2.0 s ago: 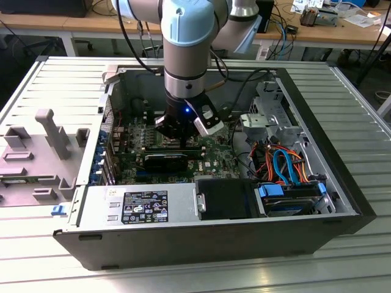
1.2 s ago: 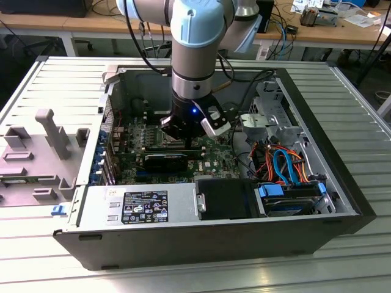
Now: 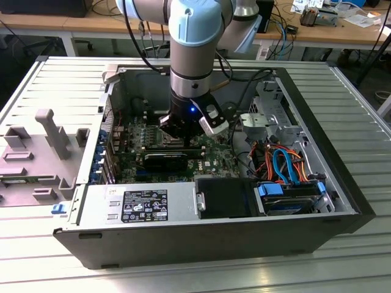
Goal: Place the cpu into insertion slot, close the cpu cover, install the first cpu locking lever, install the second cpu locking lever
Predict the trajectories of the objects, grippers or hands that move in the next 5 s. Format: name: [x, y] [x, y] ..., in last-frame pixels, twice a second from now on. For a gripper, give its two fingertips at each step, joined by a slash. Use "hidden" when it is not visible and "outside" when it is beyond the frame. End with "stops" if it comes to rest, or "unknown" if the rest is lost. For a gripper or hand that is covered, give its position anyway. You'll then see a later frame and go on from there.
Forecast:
gripper: [186, 144]/[186, 144] [187, 143]/[187, 143] [188, 143]/[188, 143] [188, 142]/[188, 142] [188, 142]/[188, 142] [188, 142]/[188, 142] [187, 143]/[187, 143] [187, 144]/[187, 144] [184, 144]/[184, 144] [182, 145]/[182, 145] [178, 145]/[178, 145]

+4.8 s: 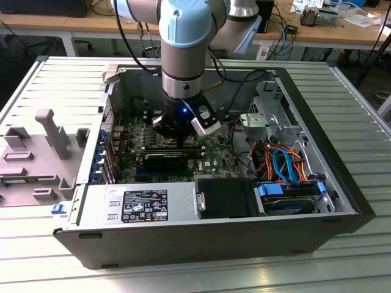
metal cpu locking lever: [180, 140] [178, 141] [176, 142] [174, 143] stops
gripper: [180, 145]/[180, 145] [176, 146]/[176, 146] [170, 146]/[170, 146] [167, 146]/[167, 146] [164, 146]/[164, 146] [163, 146]/[162, 146] [162, 145]/[162, 145] stops

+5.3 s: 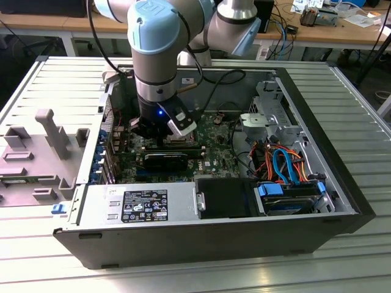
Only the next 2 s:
gripper: [160, 143]/[160, 143] [163, 142]/[163, 142] [171, 142]/[171, 142] [177, 141]/[176, 141] [178, 138]/[178, 138]

